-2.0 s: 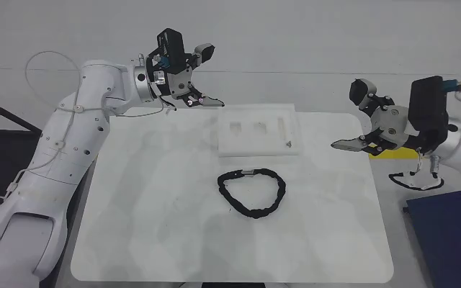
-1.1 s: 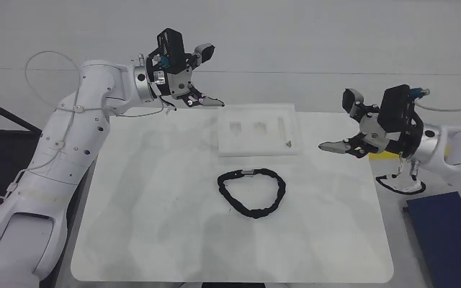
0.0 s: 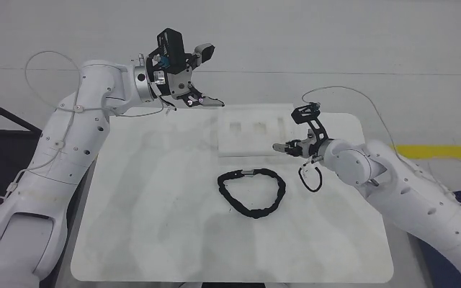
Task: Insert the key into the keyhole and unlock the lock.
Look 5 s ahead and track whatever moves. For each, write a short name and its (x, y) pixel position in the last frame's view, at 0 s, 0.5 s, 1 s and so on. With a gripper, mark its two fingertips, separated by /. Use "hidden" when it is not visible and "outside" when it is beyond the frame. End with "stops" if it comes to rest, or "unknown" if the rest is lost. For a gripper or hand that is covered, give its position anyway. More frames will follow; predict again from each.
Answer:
small metal key: hidden hidden hidden hidden hidden hidden hidden hidden (289, 135) (298, 130) (312, 124)
robot's right gripper: (271, 148)/(305, 137) (271, 145)/(306, 141) (270, 144)/(304, 142) (268, 142)/(302, 140) (269, 143)/(296, 141) (279, 143)/(295, 141) (279, 146)/(290, 145) (286, 146)/(286, 146) (289, 139)/(289, 138) (290, 134)/(290, 134) (325, 126)/(325, 126)

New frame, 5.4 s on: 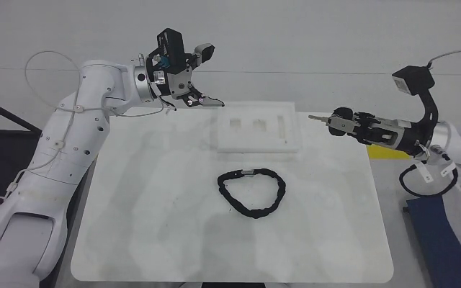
black chain lock: (251, 193) (251, 193) (251, 193) (251, 193) (251, 193) (251, 193) (251, 193) (252, 192) (254, 184) (260, 170) (272, 158)
robot's left gripper: (212, 46)/(223, 105) (212, 46)/(223, 105) (227, 96)/(236, 147) (238, 146)/(241, 190) (243, 153)/(245, 194) (246, 159)/(247, 192) (247, 165)/(248, 183) (247, 165)/(247, 181) (254, 161)/(254, 163) (272, 147)/(272, 148) (278, 138)/(277, 140)

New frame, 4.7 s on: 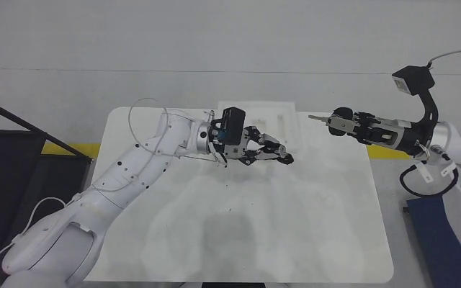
small metal key: (322, 119) (321, 119) (322, 122) (326, 126) (327, 126) (329, 128) (332, 132) (334, 135) (337, 133) stops
black chain lock: (269, 153) (267, 149) (272, 138) (291, 136) (295, 139) (297, 143) (299, 146) (301, 148) (303, 147) (306, 149) (307, 150)
robot's left gripper: (281, 149)/(281, 150) (274, 132)/(274, 134) (278, 120)/(278, 122) (305, 119)/(305, 121) (313, 120)/(313, 122) (314, 128)/(315, 129) (318, 132)/(318, 133) (320, 129)/(320, 130) (322, 130)/(322, 131) (326, 132)/(326, 134) (326, 131)/(326, 133)
robot's right gripper: (327, 121)/(327, 121) (327, 121)/(327, 121) (330, 122)/(330, 122) (328, 127)/(328, 127) (332, 125)/(332, 125) (338, 127)/(338, 127) (340, 126)/(341, 126) (339, 135)/(339, 135) (342, 133)/(342, 133) stops

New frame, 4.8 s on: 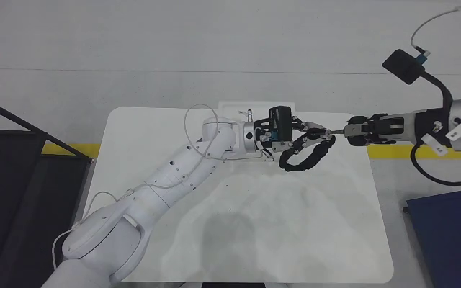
small metal key: (339, 132) (338, 133) (335, 134) (331, 136) (328, 134) (328, 120) (328, 112) (329, 113) (327, 120) (329, 123) (332, 129)
black chain lock: (307, 150) (307, 150) (308, 151) (309, 153) (309, 154) (306, 151) (303, 149) (301, 151) (300, 155) (302, 157) (303, 161)
robot's left gripper: (326, 131)/(327, 133) (327, 131)/(327, 133) (327, 131)/(327, 132) (331, 136)/(331, 137) (332, 139)/(332, 140) (323, 131)/(323, 133) (319, 122)/(319, 123) (316, 129)/(316, 130) (316, 135)/(317, 136) (321, 137)/(322, 139) (321, 142)/(321, 144)
robot's right gripper: (342, 131)/(343, 132) (341, 132)/(341, 132) (338, 136)/(339, 136) (334, 141)/(335, 141) (326, 131)/(355, 134) (337, 124)/(358, 103) (348, 162)/(358, 107) (346, 166)/(357, 112) (339, 182)/(344, 107) (329, 180)/(335, 111) (331, 182)/(334, 115)

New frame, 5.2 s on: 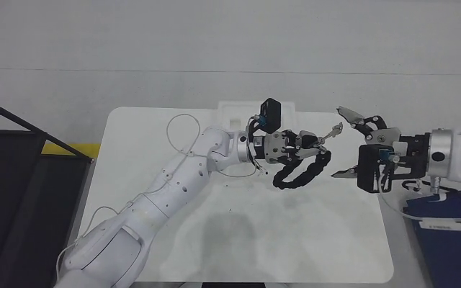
small metal key: (333, 132) (330, 132) (329, 137) (328, 144) (327, 151) (328, 154) (327, 156) (323, 159) (320, 149) (324, 141) (326, 137)
black chain lock: (303, 163) (299, 161) (297, 164) (295, 167) (292, 171) (292, 173) (291, 174) (289, 177) (286, 171) (292, 167) (292, 169)
robot's left gripper: (321, 144)/(321, 146) (318, 142)/(318, 144) (318, 144)/(318, 145) (315, 151)/(315, 153) (314, 156)/(314, 157) (314, 156)/(314, 157) (314, 159)/(314, 160) (309, 163)/(309, 165) (304, 156)/(304, 157) (310, 148)/(310, 150) (314, 148)/(314, 149)
robot's right gripper: (333, 180)/(335, 113) (328, 189)/(324, 124) (332, 186)/(329, 121) (333, 178)/(334, 116) (328, 160)/(328, 142) (327, 162)/(327, 154) (327, 158)/(327, 157) (323, 171)/(326, 163) (327, 181)/(344, 138) (305, 186)/(324, 152) (311, 166)/(311, 165)

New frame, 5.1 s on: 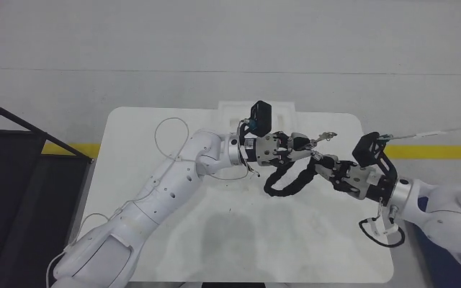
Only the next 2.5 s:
small metal key: (326, 137) (292, 160) (267, 183) (259, 194) (259, 197) (259, 197)
black chain lock: (292, 169) (285, 182) (272, 194) (268, 197) stops
robot's left gripper: (312, 146)/(312, 147) (279, 164)/(279, 165) (248, 184)/(248, 186) (243, 163)/(245, 202) (238, 100)/(246, 154) (235, 80)/(239, 137)
robot's right gripper: (313, 166)/(314, 165) (320, 187)/(320, 186) (314, 199)/(315, 197) (304, 208)/(321, 172) (317, 181)/(332, 138) (327, 151)/(342, 105)

